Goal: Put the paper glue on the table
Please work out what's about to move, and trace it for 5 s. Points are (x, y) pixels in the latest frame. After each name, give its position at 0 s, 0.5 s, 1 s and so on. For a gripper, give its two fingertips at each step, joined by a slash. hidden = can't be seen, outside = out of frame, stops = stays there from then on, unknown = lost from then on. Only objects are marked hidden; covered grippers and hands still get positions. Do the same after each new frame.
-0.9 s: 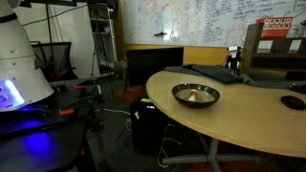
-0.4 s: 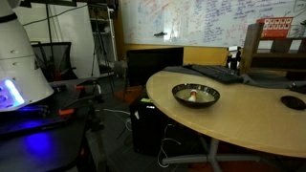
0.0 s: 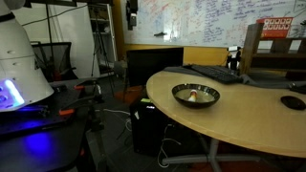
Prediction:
glue stick with white cap: (193, 96) (193, 96) (193, 96) (193, 96) (193, 96) (193, 95) (193, 95) (187, 89) (181, 82) (177, 78) (179, 84)
gripper: (135, 26)/(131, 30) (181, 50)/(166, 52) (188, 53)/(172, 54) (195, 70)/(175, 68) (207, 86)/(186, 83) (201, 97)/(184, 93) (198, 99)/(191, 97) (187, 81)/(181, 79) (172, 70)/(168, 68) (181, 80)/(177, 78) (187, 77)/(180, 75)

